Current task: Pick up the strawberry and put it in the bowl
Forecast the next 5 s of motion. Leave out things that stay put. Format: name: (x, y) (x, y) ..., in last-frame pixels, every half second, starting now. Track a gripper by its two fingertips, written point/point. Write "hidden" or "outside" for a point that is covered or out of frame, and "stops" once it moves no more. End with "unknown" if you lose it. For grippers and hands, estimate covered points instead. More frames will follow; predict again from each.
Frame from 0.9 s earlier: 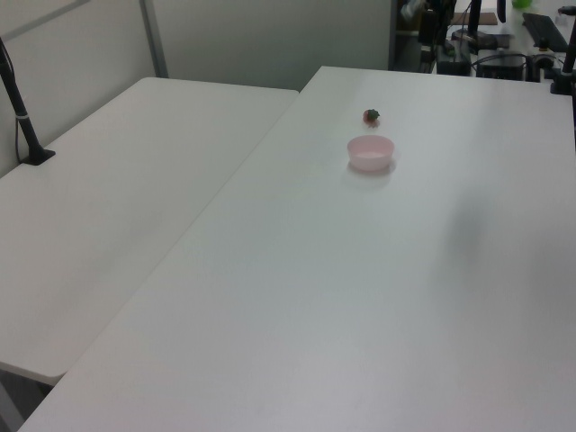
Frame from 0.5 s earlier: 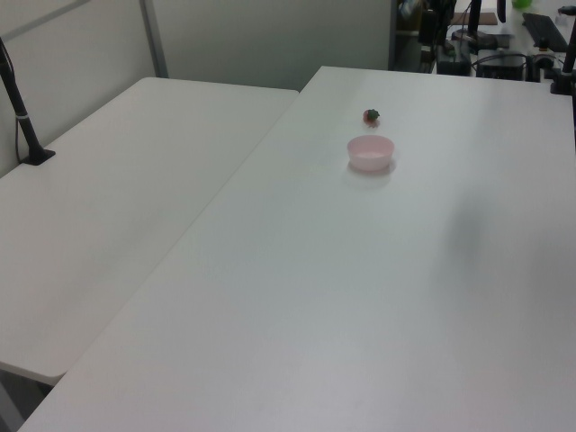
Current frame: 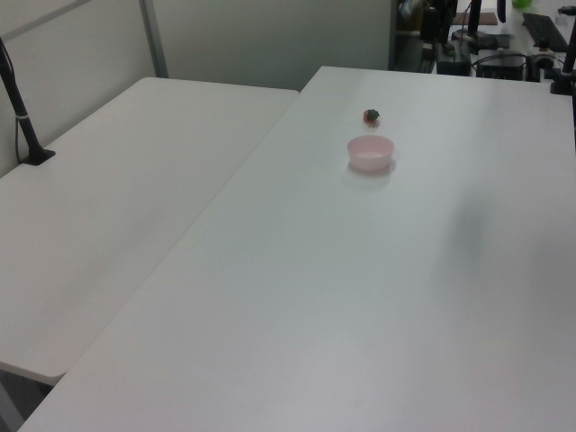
red strawberry: (371, 117) (371, 117) (371, 117) (371, 117) (371, 117) (371, 117) (371, 117) (371, 117) (375, 116) (373, 114) (363, 103)
black robot gripper: (428, 60)/(439, 51) (434, 48)/(445, 42) (417, 58)/(444, 57) (397, 77)/(432, 78) (376, 95)/(407, 96) (367, 104)/(397, 103) (361, 112)/(391, 109) (363, 116)/(386, 113) (367, 119)/(382, 117) (365, 118)/(380, 116) (354, 107)/(369, 105)

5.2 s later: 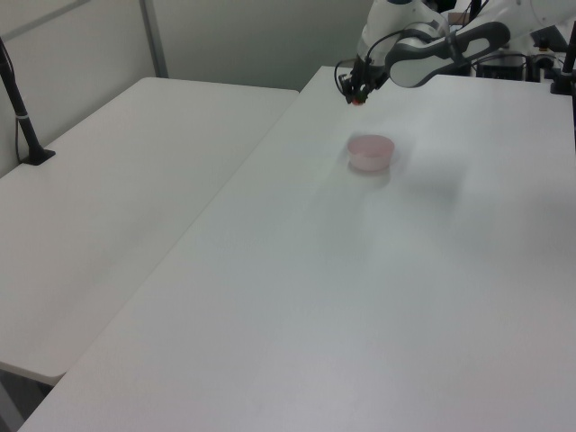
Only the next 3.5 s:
red strawberry: (358, 98) (361, 128) (368, 143) (369, 155) stops
black robot gripper: (349, 103)/(364, 101) (351, 134)/(367, 131) (359, 149)/(376, 145) (359, 129)/(391, 115) (378, 89)/(414, 76) (405, 76)/(437, 64) (424, 77)/(443, 66) (435, 68)/(445, 58)

